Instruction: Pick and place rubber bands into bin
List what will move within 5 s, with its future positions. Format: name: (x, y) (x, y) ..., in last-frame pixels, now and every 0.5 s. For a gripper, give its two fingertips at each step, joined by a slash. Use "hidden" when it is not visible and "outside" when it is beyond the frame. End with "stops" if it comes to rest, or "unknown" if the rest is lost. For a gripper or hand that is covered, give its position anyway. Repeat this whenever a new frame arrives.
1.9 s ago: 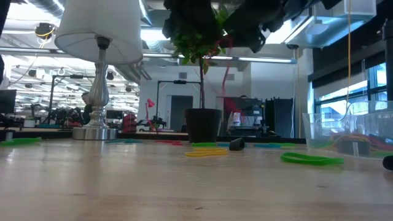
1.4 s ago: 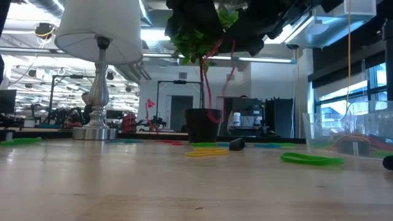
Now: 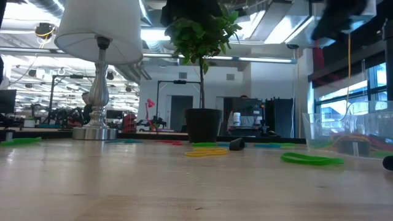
red rubber band: (321, 68) (343, 96) (351, 128) (356, 137) stops
robot's left gripper: (214, 26)/(219, 18) (214, 27)/(219, 20) (214, 27)/(219, 20) (211, 30)/(214, 24) (176, 28)/(176, 26) (120, 32)/(120, 31) (79, 34)/(79, 33) (73, 32)/(73, 32) stops
robot's right gripper: (313, 38)/(313, 38) (351, 68)/(351, 68) (376, 120)/(377, 121) (379, 98)/(380, 107) (383, 78)/(384, 85) (376, 48)/(376, 48) outside outside outside outside outside

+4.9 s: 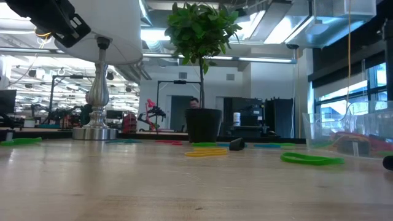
blue rubber band: hidden hidden (383, 28) (383, 72) (382, 126) (379, 139) stops
robot's left gripper: (70, 32)/(70, 32) (70, 32)/(70, 32) (73, 34)/(72, 34) (84, 38)/(84, 37) (107, 48)/(107, 48) (109, 53)/(109, 53) (119, 40)/(119, 40) (136, 57)/(136, 57) (168, 62)/(169, 60) (169, 104)/(172, 105) (169, 136)/(173, 139)
robot's right gripper: outside outside outside (389, 64)/(389, 64) outside outside (325, 63)/(330, 66) (285, 75)/(285, 75) (279, 81)/(279, 81) stops

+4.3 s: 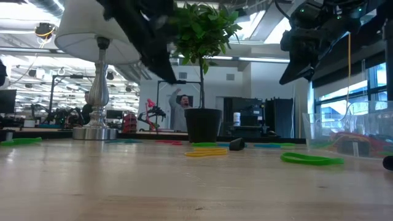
red rubber band: (170, 142) (170, 142) (173, 140) (181, 118) (184, 87) (187, 86) (190, 89) (194, 89) (239, 67) (329, 83) (338, 123)
robot's left gripper: (173, 83)/(175, 82) (170, 125)/(174, 128) (170, 145)/(172, 147) (183, 106)/(183, 106) (186, 77)/(186, 77) (188, 74)/(188, 74) (188, 73)/(188, 73) (188, 73)/(189, 72) (179, 53)/(181, 51) (174, 52)/(175, 50) (173, 52)/(175, 50)
robot's right gripper: (279, 82)/(279, 82) (278, 81)/(278, 81) (278, 81)/(278, 81) (272, 83)/(273, 84) (218, 37)/(217, 44) (187, 60)/(188, 67) (191, 75)/(191, 77) (193, 79)/(193, 79) (245, 66)/(245, 66) (330, 82)/(330, 82) (325, 120)/(325, 120)

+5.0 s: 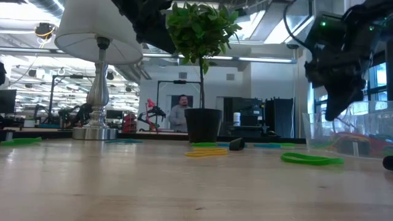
red rubber band: (338, 123) (338, 127) (338, 128) (338, 128) (337, 129) (335, 132) stops
blue rubber band: (230, 145) (230, 145) (230, 145) (230, 145) (230, 145) (230, 145) (230, 145) (230, 138) (230, 108) (226, 95) (223, 82)
robot's left gripper: (173, 52)/(175, 50) (172, 52)/(174, 51) (172, 52)/(174, 51) (185, 57)/(187, 56) (217, 83)/(221, 86) (228, 125)/(231, 130) (229, 147)/(232, 150) (227, 149)/(227, 149) (233, 93)/(234, 93) (224, 74)/(224, 74) (224, 75)/(224, 75)
robot's right gripper: (325, 120)/(325, 120) (326, 120)/(329, 124) (327, 90)/(331, 96) (320, 87)/(323, 91) (317, 86)/(320, 90) (312, 84)/(315, 88) (310, 83)/(314, 88) (307, 82)/(310, 86) (273, 65)/(275, 71) (240, 47)/(241, 54) (229, 68)/(228, 71)

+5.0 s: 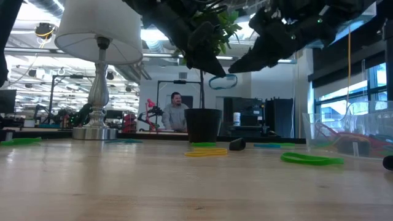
blue rubber band: (223, 82) (224, 81) (228, 84) (269, 85) (321, 106) (343, 125) (345, 136) stops
robot's left gripper: (224, 75)/(224, 75) (225, 73)/(225, 73) (225, 74)/(226, 73) (216, 62)/(218, 61) (215, 61)/(216, 60) (215, 61)/(216, 60) (215, 61)/(216, 60) (206, 67)/(206, 67) (163, 65)/(163, 65) (119, 45)/(119, 45) (99, 48)/(99, 48)
robot's right gripper: (229, 68)/(228, 71) (227, 81)/(226, 80) (227, 81)/(227, 81) (273, 79)/(273, 80) (345, 102)/(345, 102) (338, 126)/(339, 127) (339, 127)/(342, 128) (340, 105)/(341, 106) (303, 72)/(303, 72) (238, 93)/(237, 93) (239, 136)/(225, 130)

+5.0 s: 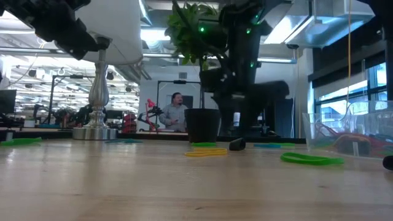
coiled black band: (237, 144) (239, 144) (256, 77) (322, 74) (362, 115) (372, 132) (371, 133) stops
robot's left gripper: (99, 48)/(99, 48) (100, 50)/(100, 50) (104, 51)/(104, 51) (107, 52)/(107, 52) (107, 52)/(107, 52) (106, 52)/(106, 51) (101, 50)/(101, 50) (101, 37)/(101, 37) (64, 42)/(63, 41) outside outside
robot's right gripper: (239, 136)/(225, 130) (248, 153)/(242, 151) (256, 86)/(256, 86) (334, 76)/(334, 76) (369, 118)/(372, 119) (367, 118)/(375, 120) (366, 118)/(372, 119) (349, 102)/(350, 102) (387, 98)/(387, 98) (392, 95)/(392, 95) outside

